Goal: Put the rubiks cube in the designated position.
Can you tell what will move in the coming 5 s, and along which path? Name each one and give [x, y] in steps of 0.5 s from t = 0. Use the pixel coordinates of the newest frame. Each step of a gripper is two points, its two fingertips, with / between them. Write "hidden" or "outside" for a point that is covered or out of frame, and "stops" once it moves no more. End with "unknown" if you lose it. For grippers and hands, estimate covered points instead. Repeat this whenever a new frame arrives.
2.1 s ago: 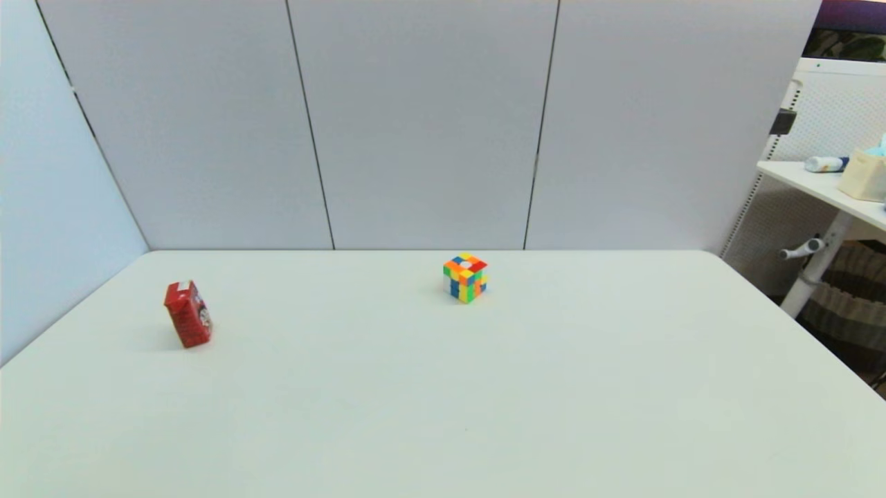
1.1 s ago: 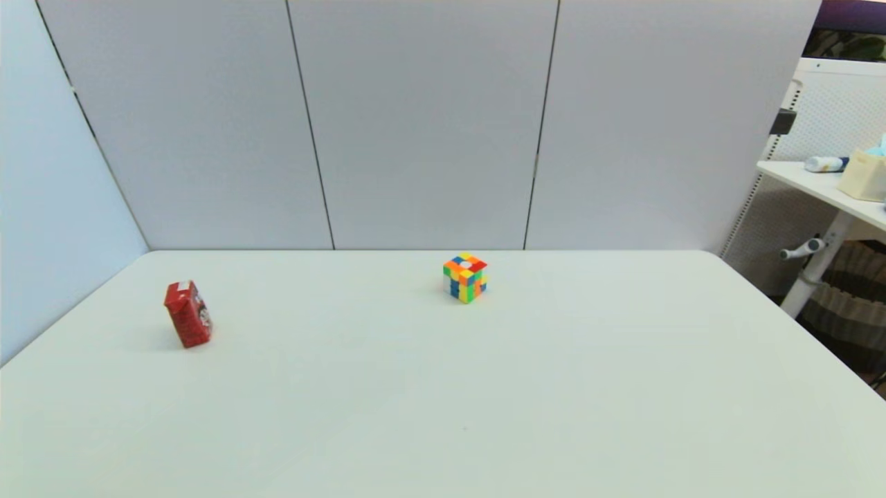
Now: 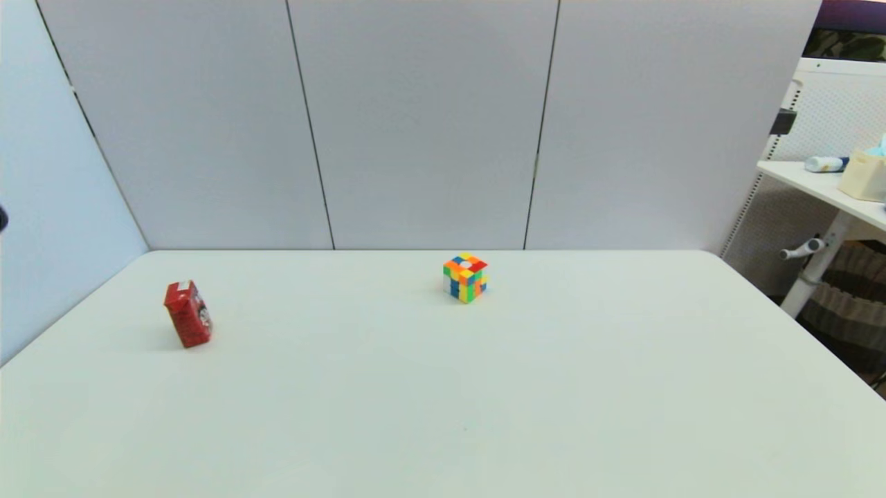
multicolored Rubik's cube: [465, 278] [465, 278] [465, 278] [465, 278] [465, 278] [465, 278] [464, 277] [458, 268] [369, 196] [243, 175] [209, 217]
robot's left gripper: outside outside [362, 88]/[429, 105] [466, 184]/[517, 202] [462, 244]/[506, 265] [460, 263]/[503, 283] [461, 269]/[495, 285] [461, 266]/[485, 278] [379, 187]/[407, 195] [211, 157]/[246, 163] [206, 225]/[237, 230]

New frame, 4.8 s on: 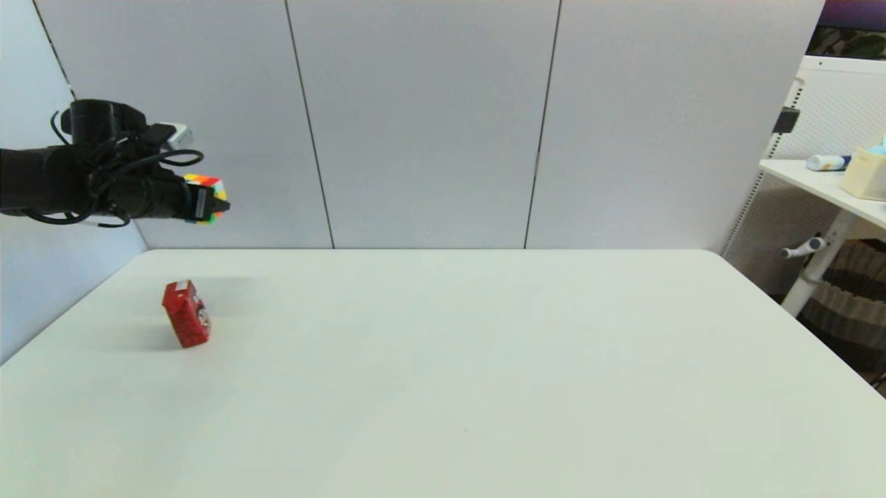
multicolored Rubik's cube: [201, 199] [222, 243] [227, 268] [228, 278] stops
robot's left gripper: [197, 198]/[230, 203] [220, 249]/[248, 253] [220, 254]/[257, 260] [189, 193]/[240, 203] [34, 128]/[129, 143] outside/[64, 447] outside outside stops

